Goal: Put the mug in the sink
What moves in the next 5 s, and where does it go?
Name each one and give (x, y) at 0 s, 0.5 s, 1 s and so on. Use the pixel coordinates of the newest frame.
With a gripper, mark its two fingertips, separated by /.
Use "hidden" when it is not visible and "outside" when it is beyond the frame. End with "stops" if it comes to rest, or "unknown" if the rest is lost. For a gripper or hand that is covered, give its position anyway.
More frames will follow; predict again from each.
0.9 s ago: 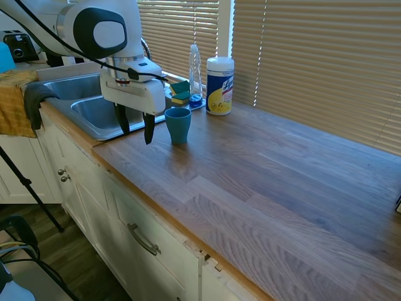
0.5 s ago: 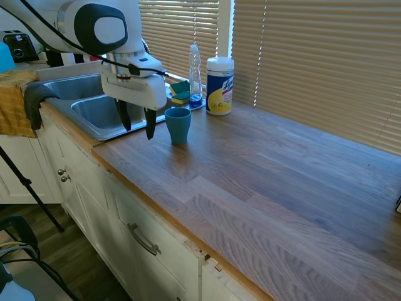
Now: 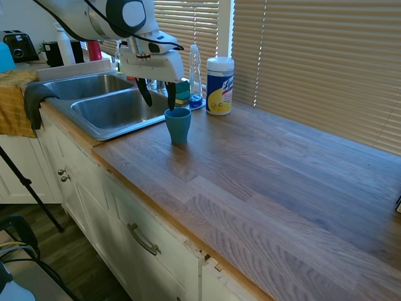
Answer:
teal mug: (178, 125) (178, 125) (178, 125) (178, 125) (174, 123) (161, 109) (142, 93) (146, 112) (148, 129) hidden hidden
gripper: (172, 109)/(152, 105) (181, 128)/(162, 124) (178, 131)/(162, 127) (174, 132)/(166, 130) (170, 127)/(168, 127) (154, 110)/(154, 110) (134, 95)/(134, 95) (141, 120)/(141, 120) (146, 136)/(146, 136) (146, 137)/(146, 137) (147, 137)/(143, 135)

